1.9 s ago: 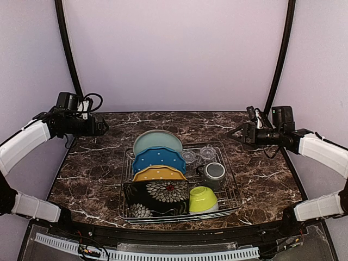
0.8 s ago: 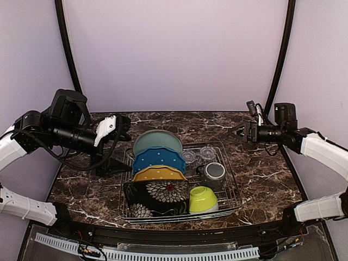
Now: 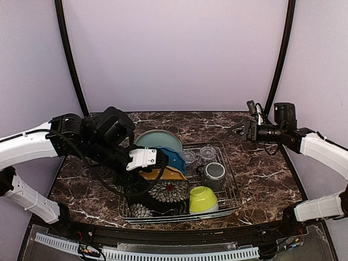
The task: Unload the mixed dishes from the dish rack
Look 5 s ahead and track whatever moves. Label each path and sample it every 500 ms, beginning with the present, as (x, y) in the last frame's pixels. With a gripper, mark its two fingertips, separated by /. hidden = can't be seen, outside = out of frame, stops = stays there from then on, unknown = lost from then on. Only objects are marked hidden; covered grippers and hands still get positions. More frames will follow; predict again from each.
black square floral plate: (157, 199) (157, 199) (157, 199) (155, 197) (159, 190) (167, 179) (180, 121) (164, 76) (159, 92) (162, 108) (166, 116)
robot's left gripper: (151, 172)/(150, 186) (155, 184)/(154, 192) (155, 184)/(155, 188) (152, 181)/(152, 184) (152, 172)/(152, 175) (156, 163)/(156, 167) (167, 110)/(169, 111) (144, 70)/(146, 69) (137, 90)/(138, 88) (149, 108)/(150, 107) (154, 118)/(155, 117)
robot's right gripper: (228, 131)/(236, 133) (228, 131)/(237, 134) (229, 131)/(238, 133) (229, 131)/(238, 133) (229, 131)/(237, 134) (229, 130)/(238, 133) (236, 124)/(245, 128) (237, 123)/(245, 127) (237, 123)/(245, 127) (237, 125)/(245, 130) (236, 125)/(244, 130)

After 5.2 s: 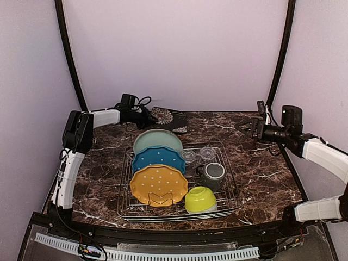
robot's left gripper: (157, 122)/(158, 120) (161, 124)/(164, 121) (160, 125)/(167, 119) (152, 126)/(166, 120) (140, 105)/(156, 101) (109, 98)/(127, 95) (104, 94)/(120, 100) (130, 125)/(136, 146) (143, 149)/(144, 170) (153, 159)/(153, 176) (157, 166)/(156, 177)

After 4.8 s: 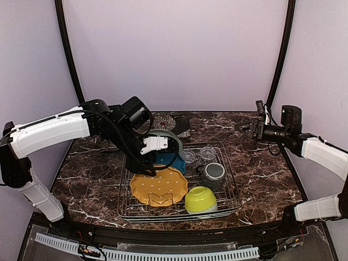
yellow polka-dot plate: (159, 185) (159, 185) (157, 181) (156, 176) (155, 172) (159, 171) (162, 141) (148, 85) (141, 92) (147, 104) (159, 113)
robot's left gripper: (155, 162)/(155, 175) (157, 168)/(157, 175) (157, 167)/(157, 172) (153, 159)/(153, 165) (150, 149)/(151, 155) (153, 147)/(153, 152) (148, 116)/(149, 119) (126, 79)/(129, 78) (122, 91)/(124, 89) (132, 106)/(134, 104) (144, 112)/(146, 110)

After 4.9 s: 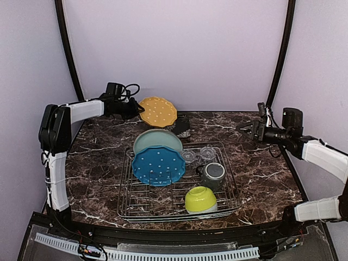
yellow polka-dot plate: (158, 112) (166, 116) (170, 120) (171, 121) (170, 120) (170, 121) (171, 123) stops
robot's left gripper: (142, 112)/(144, 110) (151, 115)/(153, 113) (155, 120)/(157, 119) (156, 121)/(158, 119) (155, 117)/(159, 115) (154, 118)/(159, 115) (152, 116)/(160, 112) (149, 112)/(159, 109) (140, 95)/(154, 93) (127, 86)/(140, 89) (130, 95)/(139, 106)

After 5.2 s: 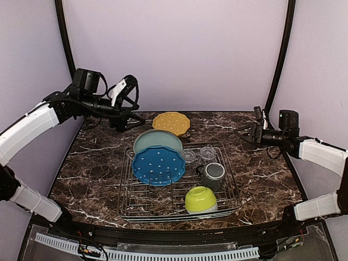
blue polka-dot plate: (158, 166) (158, 166) (158, 166) (158, 166) (158, 166) (158, 166) (156, 162) (156, 154) (160, 150) (158, 119) (149, 92)
robot's left gripper: (138, 108)/(144, 122) (155, 132)/(157, 148) (158, 138)/(159, 151) (157, 142)/(158, 151) (159, 147)/(159, 153) (158, 147)/(158, 151) (155, 143)/(156, 148) (153, 130)/(153, 135) (156, 127)/(157, 131) (144, 96)/(146, 98) (127, 79)/(129, 78)

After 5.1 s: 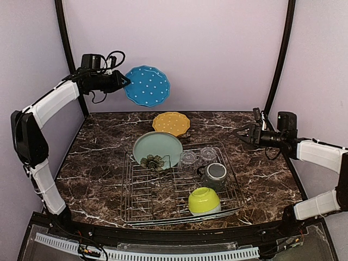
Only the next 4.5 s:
blue polka-dot plate: (147, 86) (154, 99) (165, 115) (169, 120) stops
robot's left gripper: (128, 83)/(130, 82) (137, 100)/(139, 98) (148, 115)/(150, 113) (152, 120)/(154, 119) (153, 121)/(155, 119) (153, 113)/(159, 109) (150, 113)/(159, 110) (140, 89)/(154, 87) (130, 88)/(143, 93) (127, 99)/(135, 111)

